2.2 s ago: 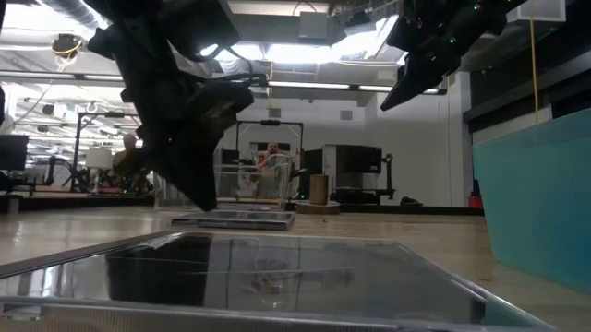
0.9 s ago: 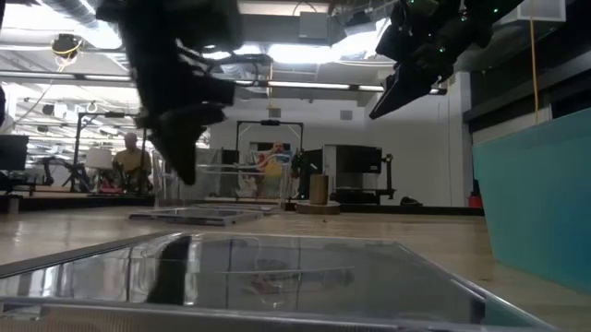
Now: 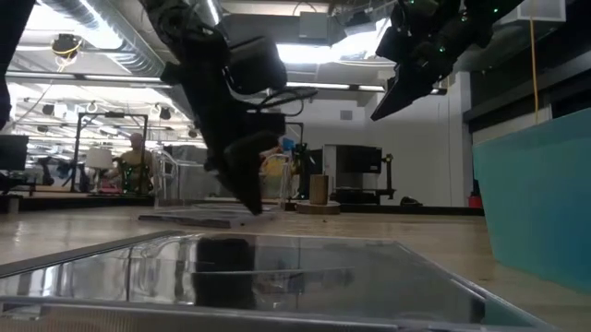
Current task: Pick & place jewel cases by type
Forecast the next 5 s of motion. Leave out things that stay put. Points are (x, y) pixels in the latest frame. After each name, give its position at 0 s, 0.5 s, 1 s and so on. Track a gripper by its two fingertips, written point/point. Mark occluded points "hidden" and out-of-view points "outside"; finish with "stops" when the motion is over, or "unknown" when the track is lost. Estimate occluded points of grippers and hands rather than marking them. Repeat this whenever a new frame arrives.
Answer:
clear jewel case: (209, 218) (214, 222) (215, 223) (215, 223) (256, 222) (290, 222) (296, 222) (296, 222) (296, 222) (296, 222) (303, 222)
robot's left gripper: (255, 213)/(255, 213) (274, 184)/(274, 184) (187, 174)/(187, 174) (120, 229)/(120, 229) (172, 232)/(172, 232) (242, 207)/(243, 207) (209, 209)/(209, 209) (220, 197)/(227, 194) (229, 197)/(250, 184) (239, 218)/(261, 206) (253, 221)/(277, 205)
robot's right gripper: (376, 114)/(372, 118) (374, 116)/(370, 120) (371, 167)/(361, 171) (349, 188)/(345, 189) (353, 209)/(353, 209) (356, 210)/(355, 210) (368, 183)/(367, 183) (388, 216)/(388, 216) (383, 223)/(383, 223) (376, 231)/(376, 231) (369, 227)/(369, 227)

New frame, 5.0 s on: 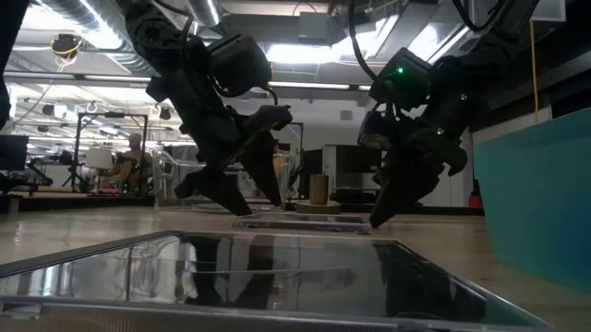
clear jewel case: (303, 222) (305, 219) (307, 214) (309, 203) (311, 191) (311, 183) (311, 181) (312, 181) (310, 180) (312, 161) (316, 130)
robot's left gripper: (253, 221)/(277, 205) (257, 213)/(280, 196) (260, 193)/(283, 173) (277, 148)/(297, 123) (272, 157)/(292, 134) (278, 151)/(284, 144) (276, 152)/(280, 149) (274, 155)/(283, 145) (284, 170)/(300, 152) (294, 159)/(296, 157) (299, 114)/(300, 113)
robot's right gripper: (369, 227)/(369, 227) (369, 227)/(369, 227) (369, 227)/(369, 227) (368, 226)/(368, 226) (367, 226)/(367, 226) (367, 225)/(367, 225) (367, 225)/(367, 225) (365, 224)/(365, 224) (364, 223)/(364, 223) (368, 226)/(368, 226) (384, 187)/(384, 187)

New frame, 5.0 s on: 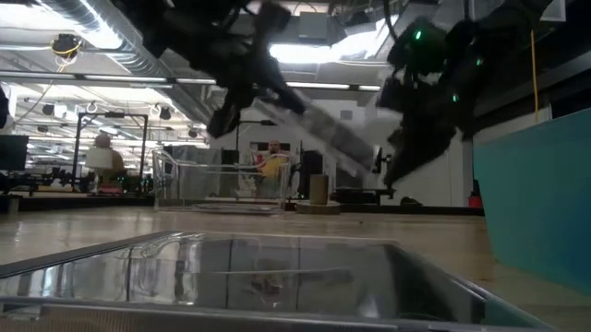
clear jewel case: (316, 130) (296, 62) (273, 22) hidden hidden hidden hidden hidden hidden hidden hidden
robot's left gripper: (299, 114)/(300, 113) (280, 48)/(281, 46) outside outside outside outside outside outside outside outside outside
robot's right gripper: (384, 187)/(384, 187) (393, 82)/(393, 83) (437, 0)/(437, 1) outside outside outside outside outside outside outside outside

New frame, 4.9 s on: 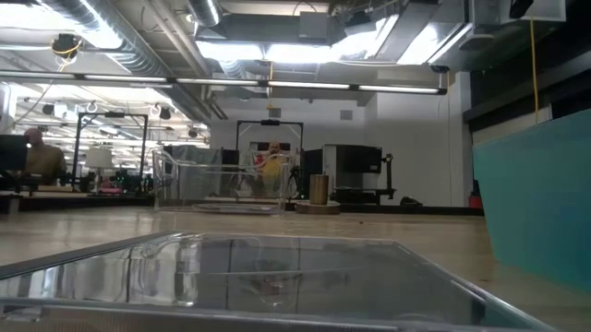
clear jewel case: hidden hidden hidden hidden hidden hidden (233, 42) (234, 89) (230, 131) (234, 155) (242, 173)
robot's left gripper: outside outside outside outside outside outside (219, 28)/(220, 27) (226, 81)/(226, 80) (224, 118)/(225, 117) (225, 140)/(227, 140) (233, 158)/(234, 156)

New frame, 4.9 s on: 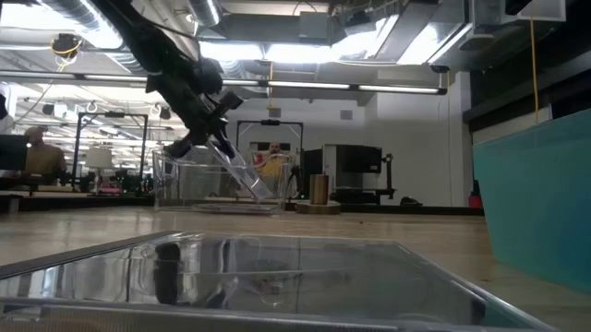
clear jewel case: (241, 172) (244, 177) (237, 181) (230, 193) (226, 202) stops
jewel case with black tray: (263, 275) (263, 275) (263, 275) (263, 275) (263, 275) (263, 275) (263, 275) (263, 275) (263, 275) (271, 260) (290, 231)
clear plastic bin: (223, 183) (223, 183) (216, 183) stops
robot's left gripper: (230, 156)/(231, 155) (234, 167)/(238, 163) (214, 170)/(227, 160) (202, 143)/(215, 134) (220, 79)/(224, 70) (206, 86)/(206, 85) (189, 159)/(188, 159) (252, 128)/(252, 128) (237, 193)/(237, 193) (233, 236)/(233, 236) (276, 224)/(276, 224)
robot's right gripper: outside outside outside outside outside outside (485, 6)/(485, 7) (487, 11)/(487, 12) stops

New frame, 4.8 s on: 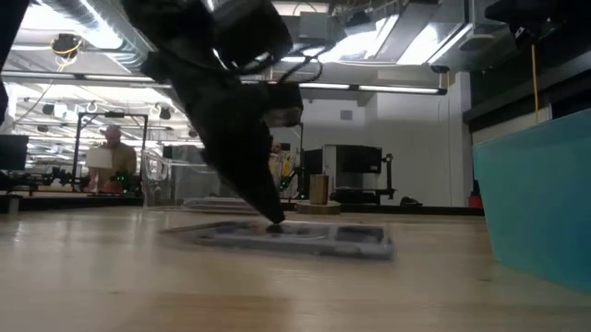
jewel case with black tray: (283, 238) (302, 220) (302, 220) (302, 220) (302, 220) (302, 220) (302, 220) (302, 218) (303, 215) (309, 205) (323, 186)
robot's left gripper: (267, 230)/(267, 230) (275, 219)/(275, 219) (305, 139)/(305, 139) (243, 144)/(244, 144) (210, 173)/(217, 171) (211, 200)/(233, 191) (229, 196)/(252, 185) (244, 222)/(268, 209) (255, 214)/(278, 199) (260, 187)/(282, 170) (295, 133)/(313, 109)
robot's right gripper: (487, 11)/(487, 12) (487, 12)/(486, 13) (463, 79)/(463, 80) (443, 155)/(443, 155) (422, 210)/(421, 210) (395, 225)/(395, 225) (364, 231)/(364, 231) stops

